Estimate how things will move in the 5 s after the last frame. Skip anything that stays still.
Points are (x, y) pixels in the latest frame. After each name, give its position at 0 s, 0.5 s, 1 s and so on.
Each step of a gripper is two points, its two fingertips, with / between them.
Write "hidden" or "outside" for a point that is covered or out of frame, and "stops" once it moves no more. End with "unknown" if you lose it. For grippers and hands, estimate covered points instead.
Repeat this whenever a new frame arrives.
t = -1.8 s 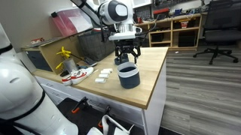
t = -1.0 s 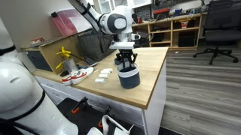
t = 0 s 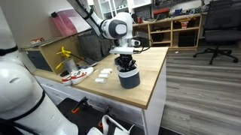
gripper: (127, 73)/(127, 73) (128, 76)/(128, 76) (129, 79)/(129, 79) (128, 79)/(128, 79) (128, 79)/(126, 79) (132, 79)/(124, 79) (132, 78)/(125, 78) (129, 81)/(128, 81) (128, 76)/(128, 76) (129, 64)/(129, 64) (127, 69)/(127, 69)

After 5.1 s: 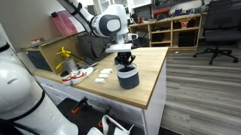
dark blue bin: (128, 78) (128, 78) (127, 78) (128, 77) (129, 74) (129, 74) (130, 74) (132, 74) (135, 75) stops
white plastic ring: (127, 70) (127, 70) (126, 70) (126, 69) (128, 66) (129, 66) (129, 66) (131, 66) (134, 67) stops
gripper: (127, 70)/(127, 70) (128, 73)/(128, 73) (127, 77)/(127, 77) (128, 73)/(128, 73) (130, 75)/(130, 75) (130, 74)/(130, 74) (130, 74)/(130, 74) (132, 76)/(132, 76) (134, 78)/(134, 78) (135, 77)/(135, 77) (135, 77)/(132, 77)

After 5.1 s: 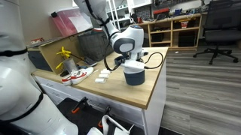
white plastic ring: (134, 67) (134, 66) (133, 67) (133, 67) (130, 62) (132, 62) (136, 60) (145, 57) (150, 55) stops
gripper: (136, 78)/(131, 77) (136, 77)/(131, 77) (134, 78)/(133, 77) (133, 77)/(133, 76) (128, 64)/(127, 64) (124, 57)/(124, 57) (130, 58)/(129, 58) (135, 63)/(133, 63) (141, 70)/(132, 70) (142, 69)/(130, 68) (140, 69)/(132, 69)

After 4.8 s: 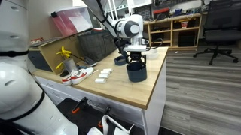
dark blue bin: (137, 72) (133, 72) (133, 72) stops
gripper: (141, 69)/(131, 68) (137, 69)/(133, 69) (136, 65)/(132, 66) (134, 66)/(131, 67) (138, 70)/(133, 71) (137, 72)/(134, 74) (138, 70)/(133, 74) (137, 70)/(134, 74) (138, 69)/(133, 74) (138, 71)/(134, 75) (137, 72)/(135, 74)

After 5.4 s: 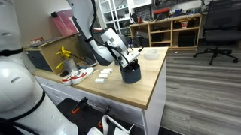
gripper: (136, 72)/(134, 74) (130, 69)/(130, 69) (134, 64)/(130, 67) (141, 66)/(131, 72) (138, 67)/(132, 71) (138, 64)/(133, 67) (136, 63)/(131, 66) (128, 66)/(124, 69) (130, 68)/(126, 71) (134, 72)/(130, 75) (135, 73)/(130, 77)

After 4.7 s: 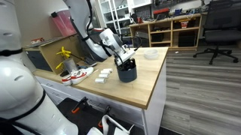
small white roll: (130, 71) (130, 71) (130, 72) (129, 70) (126, 66) (121, 60) (115, 57) (111, 64) (109, 70) (107, 71) (107, 71)
gripper: (134, 72)/(130, 75) (135, 73)/(130, 77) (134, 74)/(132, 76) (134, 74)/(131, 76) (129, 68)/(126, 69) (124, 58)/(121, 58) (118, 60)/(114, 61) (114, 68)/(111, 69) (112, 72)/(109, 74) (109, 73)/(107, 74) (108, 73)/(106, 74)

